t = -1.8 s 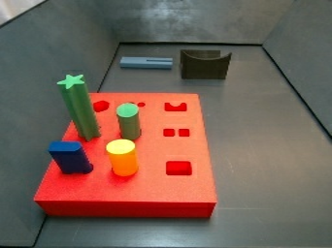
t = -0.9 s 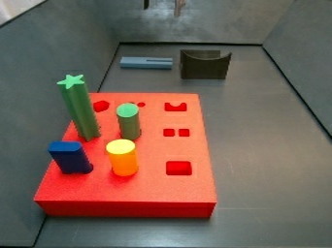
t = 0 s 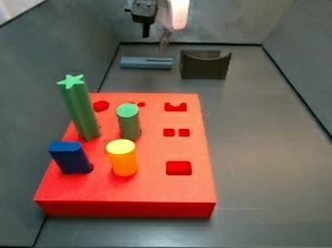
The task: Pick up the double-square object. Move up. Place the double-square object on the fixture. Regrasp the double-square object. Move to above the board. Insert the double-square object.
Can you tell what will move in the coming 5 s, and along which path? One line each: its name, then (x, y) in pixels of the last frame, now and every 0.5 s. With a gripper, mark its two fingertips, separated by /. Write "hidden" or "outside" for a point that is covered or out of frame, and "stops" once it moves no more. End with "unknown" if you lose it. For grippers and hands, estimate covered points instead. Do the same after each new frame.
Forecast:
blue double-square peg: (146, 63) (146, 63) (146, 63) (147, 62) (147, 62) (148, 62) (148, 50) (149, 38) (151, 30) (154, 23) (158, 15)
gripper: (164, 50)/(148, 39) (159, 57)/(146, 46) (148, 68)/(141, 55) (145, 68)/(141, 60) (145, 67)/(143, 61) (147, 66)/(145, 60) (147, 55)/(144, 50) (147, 43)/(144, 38) (147, 27)/(144, 23) (145, 7)/(142, 3) (157, 17)/(150, 13)

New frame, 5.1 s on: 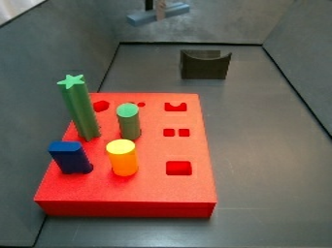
blue double-square peg: (158, 14) (173, 24) (190, 23) (210, 5) (210, 6) (209, 8) (207, 30) (206, 47) (206, 53) stops
gripper: (161, 20)/(153, 16) (182, 32)/(169, 29) (203, 34)/(187, 34) (220, 8)/(203, 10) (220, 6)/(204, 8) (220, 7)/(204, 7) (216, 32)/(201, 31) (215, 53)/(201, 52) (222, 54)/(195, 53) (229, 36)/(196, 35) (235, 12)/(199, 11)

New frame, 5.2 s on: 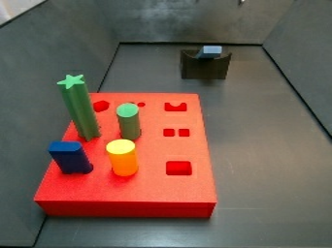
blue double-square peg: (206, 56) (206, 56) (206, 56) (206, 56) (206, 56) (206, 56) (206, 56) (206, 56) (206, 56) (210, 50) (221, 29)
gripper: (240, 4)/(202, 2) outside outside outside outside outside outside (233, 18)/(197, 18) (228, 44)/(195, 45) (217, 58)/(203, 59) (231, 35)/(216, 35)

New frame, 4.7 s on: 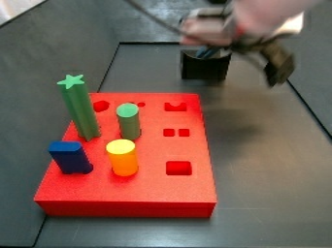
blue double-square peg: (211, 48) (228, 17) (235, 2) hidden hidden hidden (159, 0) (181, 0) (213, 25) (207, 57) (197, 75)
gripper: (222, 52)/(208, 52) (238, 22)/(222, 22) outside outside outside outside outside outside (236, 0)/outside (228, 53)/(202, 54) (212, 70)/(185, 69)

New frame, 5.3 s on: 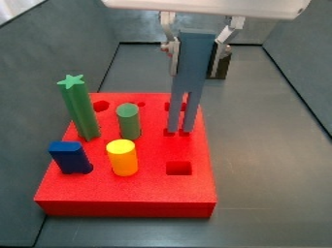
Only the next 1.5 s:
blue double-square peg: (189, 80) (185, 85) (185, 89) (183, 104)
gripper: (208, 74)/(180, 73) (204, 79)/(176, 79) (202, 84)/(175, 83) (200, 102)/(174, 100)

